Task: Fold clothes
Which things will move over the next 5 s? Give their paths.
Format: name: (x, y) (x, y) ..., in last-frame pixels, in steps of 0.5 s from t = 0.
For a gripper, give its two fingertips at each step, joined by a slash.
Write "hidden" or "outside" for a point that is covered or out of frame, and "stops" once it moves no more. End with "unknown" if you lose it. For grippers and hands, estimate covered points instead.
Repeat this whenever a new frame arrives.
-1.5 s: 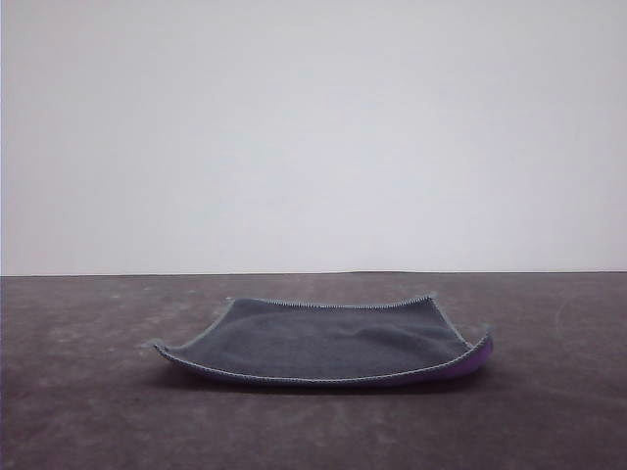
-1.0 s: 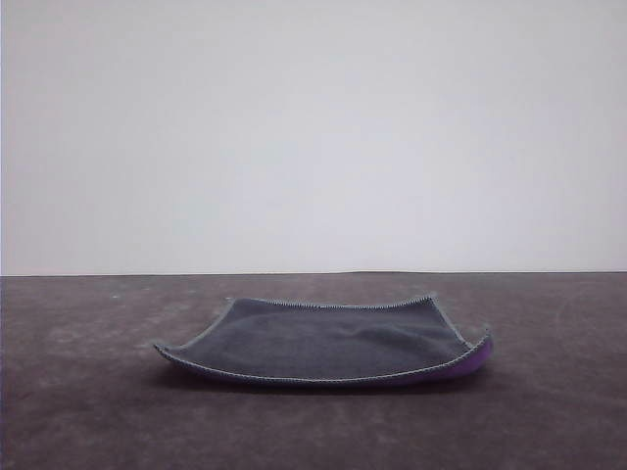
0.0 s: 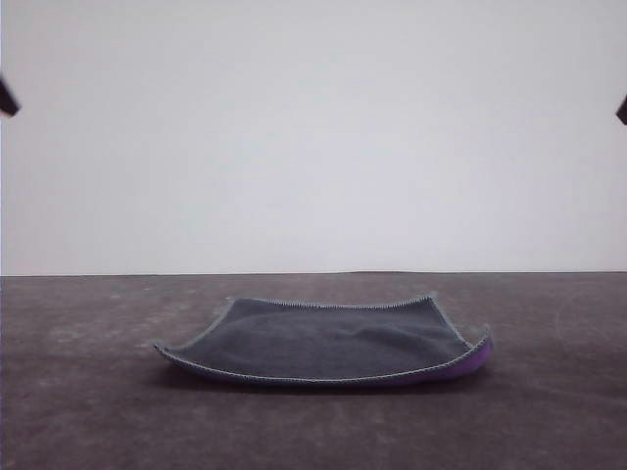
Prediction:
purple and gray cloth: (326, 344) (326, 344) (326, 344) (326, 344) (326, 344) (326, 344) (326, 343) (325, 341) (326, 331) (325, 325) (321, 337)
robot's left gripper: outside/(28, 90) (24, 168)/(78, 125) (141, 243)/(183, 203) (207, 282)/(242, 250) (245, 307)/(277, 277) (255, 307)/(286, 277) (264, 299)/(264, 299) (241, 298)/(242, 298) (237, 278)/(237, 278) (223, 280)/(223, 280) (187, 335)/(216, 314)
robot's right gripper: (611, 109)/outside (567, 161)/(612, 186) (488, 225)/(522, 253) (443, 266)/(471, 290) (418, 287)/(443, 310) (405, 292)/(419, 308) (416, 315)/(416, 315) (411, 294)/(411, 294) (400, 258)/(400, 258) (419, 273)/(419, 273) (447, 269)/(466, 289)

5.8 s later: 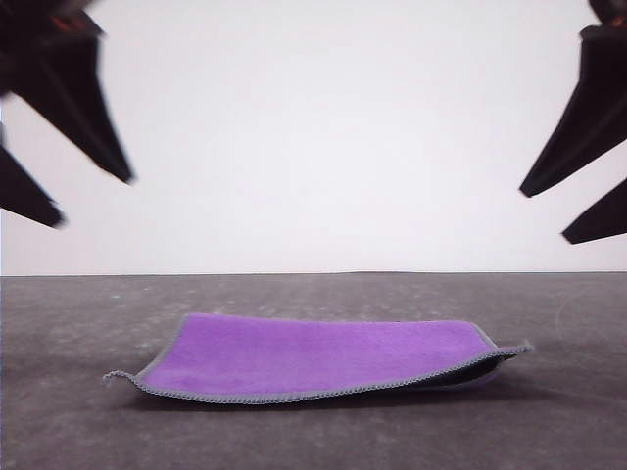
purple and gray cloth: (313, 357) (313, 357) (313, 357) (311, 358) (290, 352) (257, 347) (238, 351) stops
robot's left gripper: (87, 220)/(133, 189) outside/(13, 130) outside/(10, 131) outside/(10, 131) outside/(9, 131) outside/(9, 131) outside/(9, 131) outside/(10, 131) outside/(7, 132) outside/(27, 116) (4, 126)/(4, 126)
robot's right gripper: (522, 195)/(553, 229) (528, 266)/(569, 304) (480, 337)/(518, 374) (449, 358)/(450, 358) (376, 288)/(376, 288) (257, 243)/(257, 243) (166, 250)/(200, 297) (217, 146)/(251, 195) (475, 123)/(508, 144) (595, 140)/outside (612, 145)/(613, 145)

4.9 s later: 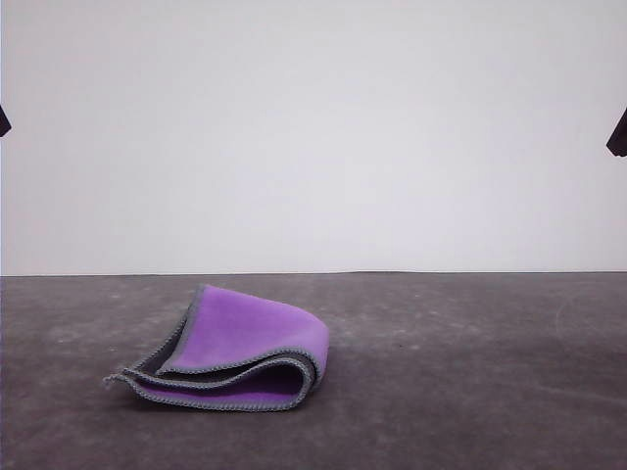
robot's left gripper: (4, 126)/(4, 126) outside outside outside outside stops
robot's right gripper: (612, 145)/(613, 145) (612, 145)/(613, 145) (612, 145)/(613, 145) (612, 145)/(613, 145) (612, 145)/(613, 145) (612, 145)/(613, 145) outside outside outside stops

